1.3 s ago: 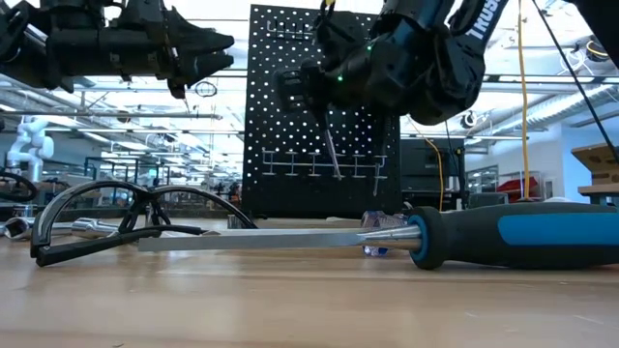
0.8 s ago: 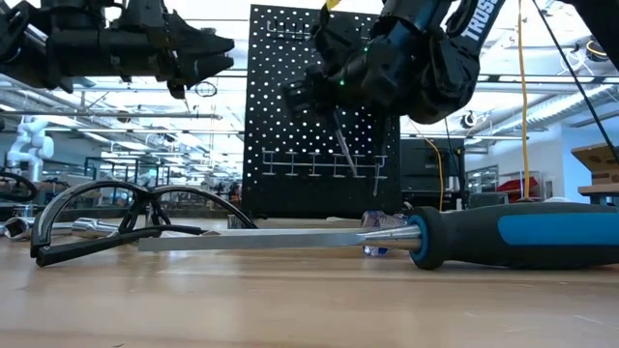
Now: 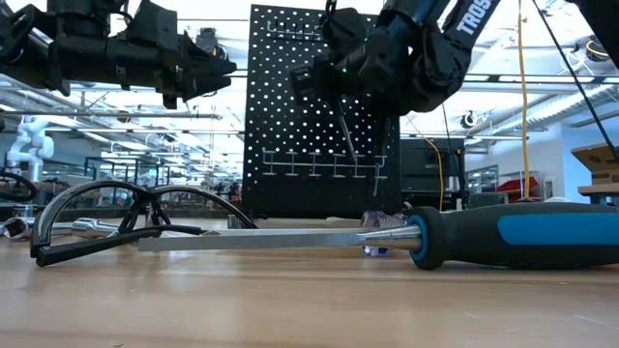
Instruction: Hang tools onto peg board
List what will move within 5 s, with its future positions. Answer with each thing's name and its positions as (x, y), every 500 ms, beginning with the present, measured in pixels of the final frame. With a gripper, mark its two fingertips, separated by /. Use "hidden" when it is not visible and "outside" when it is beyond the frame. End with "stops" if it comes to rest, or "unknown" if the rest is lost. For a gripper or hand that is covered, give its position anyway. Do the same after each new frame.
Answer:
black-handled screwdriver: (339, 107) (341, 108) (344, 109) (347, 109) (346, 101) (346, 103) (347, 117) (348, 123) stops
robot's right gripper: (325, 85)/(335, 82) (326, 86)/(336, 84) (334, 82)/(345, 80) (338, 86)/(348, 86) (336, 80)/(346, 78) (334, 85)/(344, 83) (335, 102)/(344, 100) (339, 106)/(349, 104) (340, 110)/(350, 109) (334, 109)/(344, 107) (336, 115)/(345, 113)

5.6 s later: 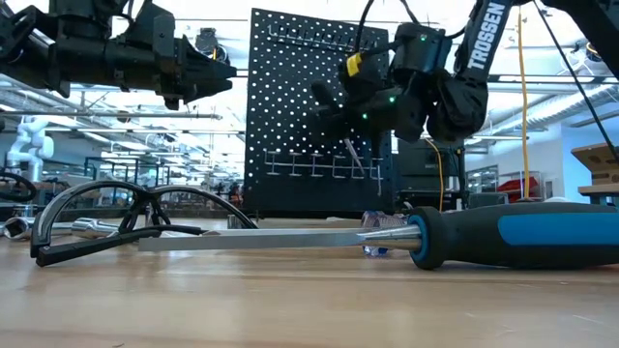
black-handled screwdriver: (339, 127) (351, 136) (355, 139) (355, 135) (356, 129) (357, 123) (360, 125) (367, 117) (365, 119) (366, 118) (365, 125)
robot's right gripper: (323, 121)/(346, 115) (331, 121)/(352, 118) (338, 119)/(348, 117) (340, 111)/(350, 110) (340, 108)/(350, 107) (342, 99)/(352, 97) (349, 100)/(360, 99) (356, 92)/(366, 92) (356, 93)/(366, 93) (359, 92)/(369, 92) (357, 100)/(368, 100)

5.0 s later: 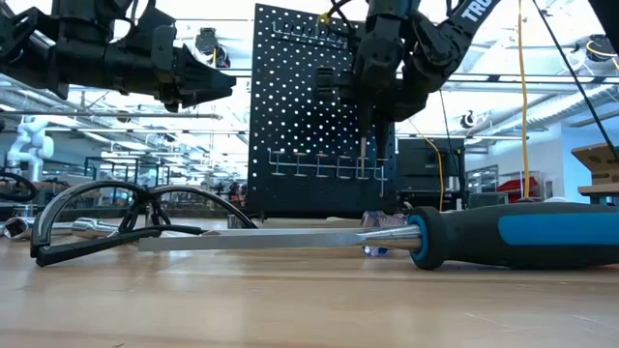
black-handled screwdriver: (365, 125) (361, 133) (362, 150) (362, 151) (363, 151) (363, 152) (363, 152) (363, 152) (359, 152) (352, 152) (348, 153)
robot's left gripper: (232, 91)/(235, 82) (232, 91)/(235, 83) (232, 91)/(235, 83) (232, 91)/(235, 83) (232, 92)/(235, 84) (230, 106)/(233, 98) (228, 106)/(235, 97) (242, 113)/(243, 104) (261, 127)/(264, 119) (251, 135)/(255, 127) (249, 146)/(251, 135)
robot's right gripper: (357, 100)/(368, 100) (349, 109)/(361, 110) (340, 111)/(368, 110) (334, 118)/(362, 115) (326, 142)/(354, 136) (440, 129)/(456, 122) (472, 172)/(486, 178) (463, 168)/(479, 169) (458, 167)/(475, 172) (455, 168)/(473, 171) (457, 178)/(474, 179)

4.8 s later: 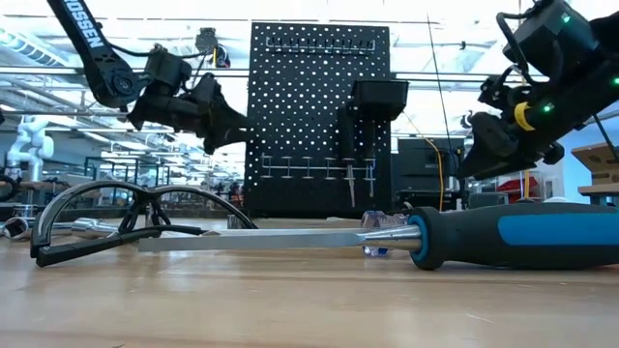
robot's left gripper: (253, 137)/(254, 125) (245, 149)/(246, 137) (229, 146)/(229, 132) (250, 149)/(251, 136) (248, 170)/(248, 161) (256, 149)/(254, 134) (266, 104)/(258, 84) (257, 46)/(250, 29) (252, 68)/(245, 56) stops
robot's right gripper: (456, 177)/(474, 178) (454, 176)/(474, 180) (418, 139)/(429, 159) (416, 165)/(427, 179) (380, 103)/(390, 125) (360, 102)/(367, 122) (352, 97)/(358, 115) (351, 96)/(358, 115) (428, 161)/(442, 168) (439, 192)/(457, 193) (444, 238)/(462, 231)

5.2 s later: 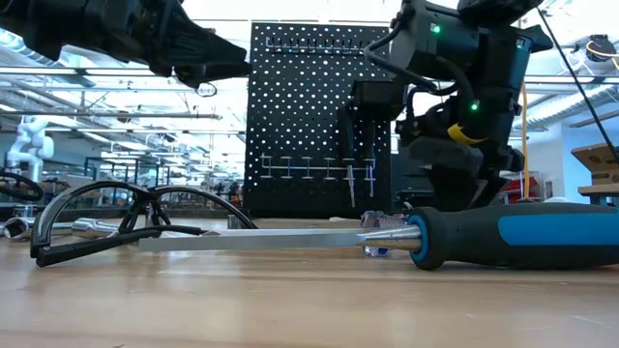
red and clear screwdriver: (414, 220) (414, 220) (414, 212) (416, 172) (358, 96) (309, 3) hidden hidden hidden (327, 83) (328, 86)
robot's left gripper: (251, 69)/(245, 58) (251, 73)/(245, 62) (250, 74)/(244, 63) (250, 74)/(244, 64) (252, 67)/(246, 54) outside outside outside (258, 54)/(255, 52) (253, 28)/(247, 57) (297, 47)/(292, 80)
robot's right gripper: (446, 242)/(464, 235) (450, 240)/(458, 236) (446, 238)/(454, 235) (420, 182)/(429, 183) (326, 87)/(333, 98) outside outside outside (297, 21)/(300, 37) (323, 99)/(329, 111) (324, 94)/(329, 108)

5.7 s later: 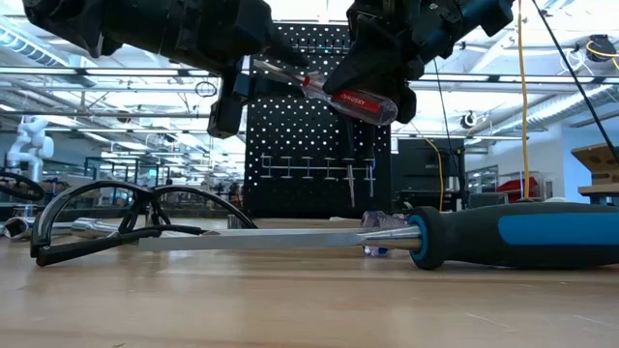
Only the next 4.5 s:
red and clear screwdriver: (331, 91) (328, 92) (295, 55) (253, 6) hidden hidden hidden hidden hidden (318, 5)
robot's left gripper: (306, 64)/(302, 90) (296, 90)/(295, 92) (284, 94)/(284, 96) outside outside outside outside outside (296, 15)/(297, 3) (254, 49)/(256, 44)
robot's right gripper: (325, 91)/(330, 106) (319, 76)/(323, 97) (350, 32)/(354, 52) (361, 7)/(361, 27) outside outside outside outside outside outside

